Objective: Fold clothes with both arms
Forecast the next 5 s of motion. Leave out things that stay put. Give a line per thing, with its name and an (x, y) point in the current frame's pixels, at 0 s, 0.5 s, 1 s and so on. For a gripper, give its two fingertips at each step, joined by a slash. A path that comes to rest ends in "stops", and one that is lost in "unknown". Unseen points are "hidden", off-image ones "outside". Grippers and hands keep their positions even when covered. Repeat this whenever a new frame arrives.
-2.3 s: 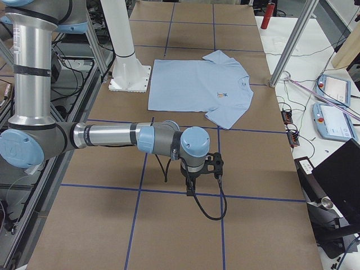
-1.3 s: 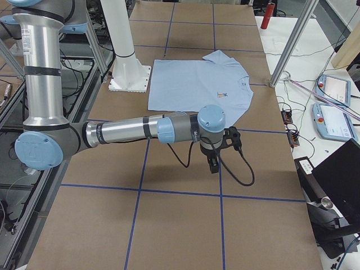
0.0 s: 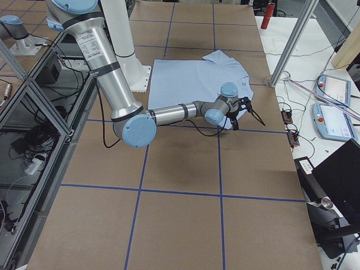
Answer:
robot's left gripper: outside/(221, 3) outside/(222, 3) outside/(222, 3) outside/(222, 3) outside/(222, 3) outside/(222, 3) outside/(222, 3) (227, 7)/(226, 11) (224, 31)/(225, 35) (221, 46)/(222, 52) (220, 48)/(221, 54)
robot's right gripper: (230, 117)/(235, 129) (226, 121)/(229, 133) (226, 123)/(228, 129) (228, 123)/(228, 123) (225, 106)/(225, 107) (233, 89)/(233, 89) (233, 86)/(234, 89) (230, 78)/(231, 88) (223, 77)/(223, 87) (219, 78)/(219, 88) (219, 78)/(219, 88)

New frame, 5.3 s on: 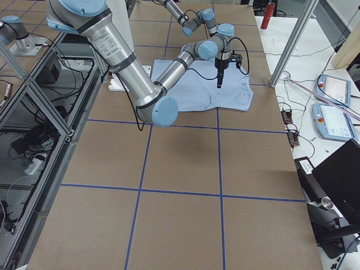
robot's left gripper: (220, 48)/(221, 54) (220, 49)/(221, 54) (220, 49)/(221, 54) (220, 50)/(220, 54) (220, 52)/(220, 54) (219, 52)/(219, 52) (221, 56)/(221, 56) (229, 70)/(229, 70) (229, 67)/(231, 72) (220, 58)/(222, 64) (209, 45)/(208, 51)
robot's right gripper: (219, 78)/(219, 88) (219, 78)/(219, 88) (219, 79)/(219, 88) (219, 79)/(219, 88) (219, 79)/(219, 88) (219, 79)/(219, 89) (219, 81)/(218, 91) (219, 84)/(218, 95) (219, 86)/(218, 96) (210, 85)/(208, 96) (187, 92)/(184, 103)

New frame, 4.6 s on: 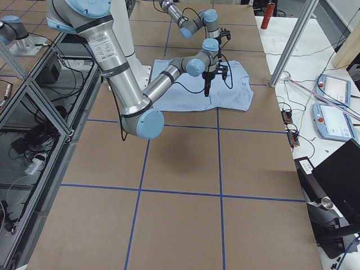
robot's left gripper: (219, 56)/(220, 62) (208, 44)/(207, 50) (205, 41)/(204, 46) (205, 40)/(204, 46) (205, 41)/(204, 46) (205, 41)/(204, 46) (205, 41)/(204, 46) (205, 41)/(204, 46) (196, 44)/(197, 49) (172, 53)/(174, 58) (158, 57)/(160, 63)
robot's right gripper: (208, 86)/(206, 97) (184, 93)/(181, 104) (163, 96)/(160, 107) (155, 103)/(152, 113) (153, 104)/(151, 113) (152, 107)/(150, 113) (152, 107)/(150, 112) (151, 108)/(151, 109) (152, 102)/(152, 102) (155, 98)/(155, 98) (157, 96)/(157, 97)

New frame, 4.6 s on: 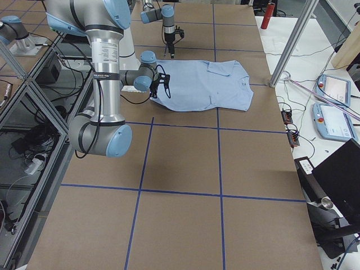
light blue T-shirt: (202, 86) (202, 86) (202, 86) (203, 86) (203, 86) (201, 84) (199, 83) (197, 81) (196, 81) (195, 83) (194, 84)
robot's left gripper: (170, 54)/(172, 59) (157, 57)/(160, 63) (156, 58)/(159, 63) (156, 59)/(158, 64) (156, 60)/(158, 63) (156, 61)/(157, 61) (155, 57)/(156, 57) (155, 49)/(155, 49) (149, 43)/(149, 43) (145, 41)/(145, 41) (154, 40)/(154, 41)
robot's right gripper: (156, 97)/(156, 98) (157, 96)/(157, 96) (158, 95)/(158, 95) (158, 94)/(158, 94) (159, 94)/(159, 94) (159, 94)/(159, 94) (159, 93)/(159, 93) (150, 85)/(150, 85) (138, 80)/(138, 80) (137, 79)/(137, 80) (152, 80)/(152, 81)

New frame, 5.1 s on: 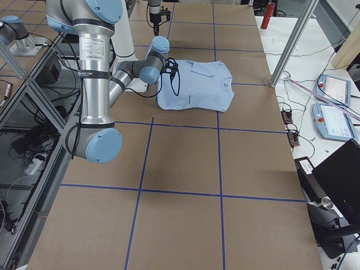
light blue T-shirt: (193, 84) (197, 84) (201, 84) (204, 84) (205, 84) stops
robot's left gripper: (158, 40)/(158, 40) (172, 38)/(172, 39) (188, 41)/(188, 41) (204, 44)/(204, 44) (216, 52)/(216, 52) (221, 55)/(221, 55) (222, 55)/(222, 55) (222, 55)/(222, 55) (222, 52)/(224, 56) (222, 48)/(225, 54) (222, 47)/(225, 52)
robot's right gripper: (156, 81)/(156, 82) (177, 86)/(176, 86) (192, 86)/(192, 87) (209, 89)/(209, 89) (221, 93)/(221, 94) (228, 102)/(228, 102) (230, 101)/(229, 101) (229, 99)/(229, 100) (231, 95)/(228, 103) (212, 94)/(208, 106) (190, 99)/(185, 111)

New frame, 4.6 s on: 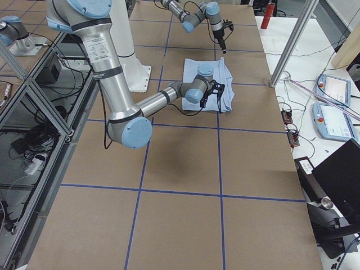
light blue T-shirt: (208, 86) (208, 86) (208, 86) (208, 86) (208, 86) (205, 86) (193, 92) (180, 97) (174, 99) stops
robot's left gripper: (222, 48)/(225, 54) (222, 47)/(224, 52) (221, 46)/(224, 52) (221, 46)/(224, 52) (221, 46)/(224, 52) (221, 46)/(224, 52) (221, 46)/(224, 52) (221, 45)/(223, 51) (220, 45)/(222, 51) (210, 50)/(213, 55) (181, 63)/(185, 67)
robot's right gripper: (209, 95)/(205, 107) (189, 100)/(184, 111) (185, 101)/(180, 111) (184, 104)/(181, 112) (184, 107)/(182, 111) (182, 107)/(182, 108) (167, 106)/(167, 106) (140, 109)/(140, 109) (131, 105)/(129, 109) (148, 92)/(144, 103) (169, 81)/(164, 94)

